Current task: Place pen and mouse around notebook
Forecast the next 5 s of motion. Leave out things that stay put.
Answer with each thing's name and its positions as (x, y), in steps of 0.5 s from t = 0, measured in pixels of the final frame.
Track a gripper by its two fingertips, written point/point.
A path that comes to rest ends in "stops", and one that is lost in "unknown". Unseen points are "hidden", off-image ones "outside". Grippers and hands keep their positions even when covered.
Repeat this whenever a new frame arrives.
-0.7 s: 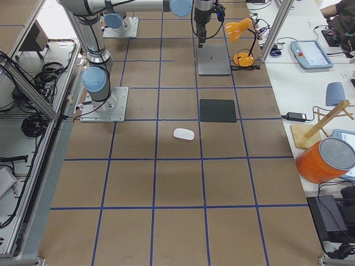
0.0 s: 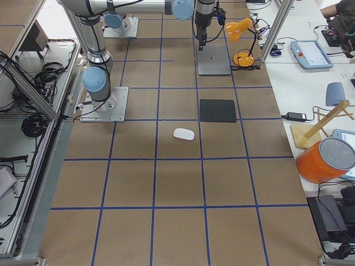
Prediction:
white computer mouse: (184, 134) (184, 134) (184, 134) (184, 134) (184, 134) (184, 134) (188, 134) (201, 122) (215, 109) (218, 106) (217, 107)
pink pen: hidden hidden (179, 10) (179, 10) (179, 10) (179, 10) (181, 7) (181, 17) (181, 27) (181, 37) (180, 49)
left gripper: outside outside (177, 4)/(177, 1) (177, 6)/(177, 3) (177, 9)/(177, 6) (178, 11)/(178, 9) (180, 8)/(180, 6) (180, 17)/(181, 16) (180, 26)/(183, 27) (179, 37)/(183, 38) (178, 49)/(182, 49)
right gripper: (200, 51)/(201, 45) (195, 85)/(196, 78) (190, 119)/(191, 111) (186, 136)/(187, 128) (183, 139)/(185, 129) (180, 141)/(183, 131) (185, 140)/(187, 130) (199, 128)/(200, 119) (214, 115)/(215, 106) (218, 110)/(219, 101) (218, 107)/(219, 99)

